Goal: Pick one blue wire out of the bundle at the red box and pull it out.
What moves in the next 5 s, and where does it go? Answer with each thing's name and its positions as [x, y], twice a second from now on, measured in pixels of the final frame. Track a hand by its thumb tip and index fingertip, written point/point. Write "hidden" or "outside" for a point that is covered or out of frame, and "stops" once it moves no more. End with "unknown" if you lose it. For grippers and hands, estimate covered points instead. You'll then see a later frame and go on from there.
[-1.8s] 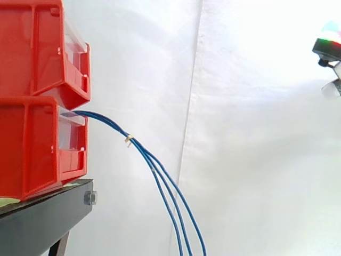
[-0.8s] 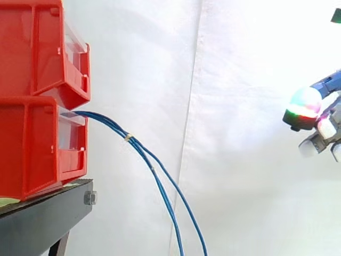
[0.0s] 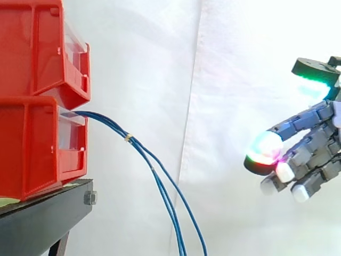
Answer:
blue wire: [161, 166] [161, 166] [161, 166] [161, 166] [161, 166] [162, 166] [164, 165] [165, 163] [160, 167] [161, 166] [169, 160]
blue wire: [153, 170] [153, 170] [153, 170] [153, 170] [153, 170] [155, 169] [162, 166] [161, 166] [157, 170] [158, 167] [165, 161]
blue wire: [153, 171] [153, 171] [153, 171] [153, 171] [151, 171] [149, 172] [153, 171] [152, 171] [150, 171] [152, 170] [159, 164]
five-fingered robot hand: [303, 89]/[260, 153] [256, 116]/[215, 180] [228, 131]/[189, 192] [191, 126]/[147, 188] [181, 109]/[134, 177] [175, 106]/[128, 171] [172, 125]/[134, 163] [170, 129]/[134, 162] [161, 137]/[125, 169] [156, 135]/[123, 164] [154, 128]/[126, 156]

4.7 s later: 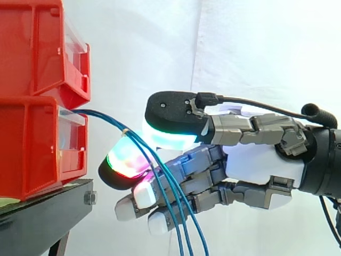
blue wire: [162, 165] [174, 157] [173, 157] [173, 156] [181, 146] [193, 140] [196, 140] [196, 141] [195, 142] [196, 143] [188, 145]
blue wire: [159, 165] [169, 158] [170, 158] [170, 157] [178, 147] [190, 141] [190, 140] [190, 141] [190, 142] [191, 143] [182, 143]
blue wire: [153, 169] [163, 161] [167, 159] [170, 158] [177, 148] [184, 143] [184, 143] [178, 147] [170, 152] [164, 155] [161, 158]
five-fingered robot hand: [155, 135]/[123, 161] [154, 123]/[129, 154] [153, 123]/[132, 149] [155, 128]/[136, 150] [161, 118]/[141, 138] [162, 99]/[146, 132] [161, 103]/[149, 134] [161, 101]/[150, 135] [161, 97]/[150, 137] [164, 100]/[151, 139] [170, 119]/[151, 139]

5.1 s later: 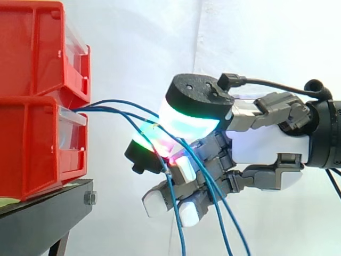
blue wire: [186, 146] [188, 143] [190, 140] [194, 135] [214, 117] [227, 95] [227, 96] [228, 97] [231, 97] stops
blue wire: [180, 143] [181, 151] [166, 159] [160, 160] [142, 162] stops
blue wire: [160, 158] [156, 161] [151, 165] [148, 166] [139, 164] [142, 163] stops
five-fingered robot hand: [172, 123]/[151, 139] [167, 108]/[152, 141] [167, 107]/[154, 135] [171, 105]/[161, 130] [200, 100]/[192, 124] [237, 90]/[229, 115] [237, 92]/[229, 116] [238, 93]/[229, 116] [238, 92]/[228, 114] stops

